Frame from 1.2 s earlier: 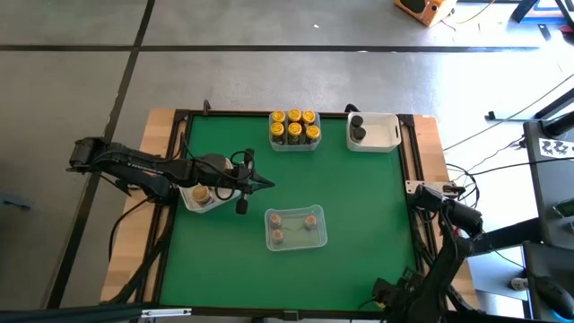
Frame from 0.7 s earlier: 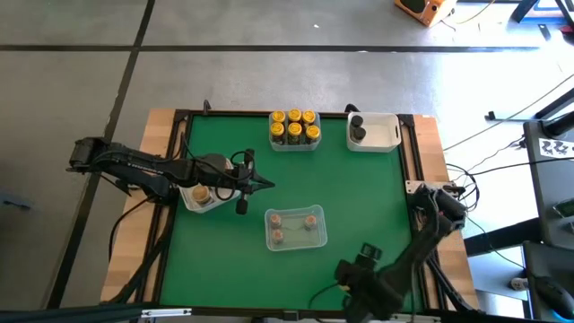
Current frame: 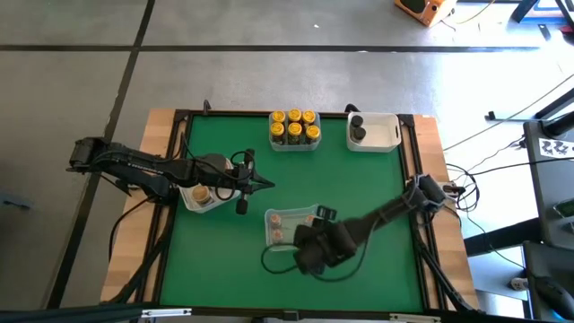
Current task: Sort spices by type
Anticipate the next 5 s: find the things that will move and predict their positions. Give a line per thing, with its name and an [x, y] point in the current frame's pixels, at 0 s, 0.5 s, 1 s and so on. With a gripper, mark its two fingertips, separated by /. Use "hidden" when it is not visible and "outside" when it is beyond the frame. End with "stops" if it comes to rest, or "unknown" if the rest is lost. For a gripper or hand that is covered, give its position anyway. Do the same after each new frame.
robot's left gripper: [274, 185]/[274, 186] [274, 185]/[274, 186] [274, 185]/[274, 186] [274, 185]/[274, 186] [274, 186]/[274, 186] [274, 186]/[274, 186] [274, 185]/[274, 186] [249, 180]/[249, 180] [235, 181]/[235, 181] [232, 176]/[232, 177] [232, 178]/[232, 178]
robot's right gripper: [310, 243]/[313, 231] [309, 238]/[312, 227] [311, 240]/[314, 229] [311, 244]/[314, 227] [319, 233]/[321, 215] [336, 211]/[339, 198] [341, 193]/[345, 184] [340, 189]/[343, 182] [341, 189]/[341, 188] [351, 189]/[351, 189] [355, 186]/[355, 186]

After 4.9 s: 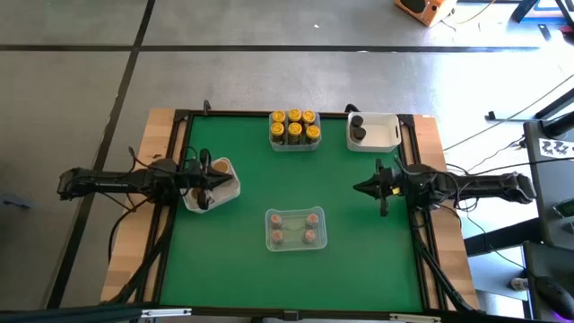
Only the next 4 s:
robot's right gripper: [353, 188]/[353, 188] [360, 181]/[360, 180] stops

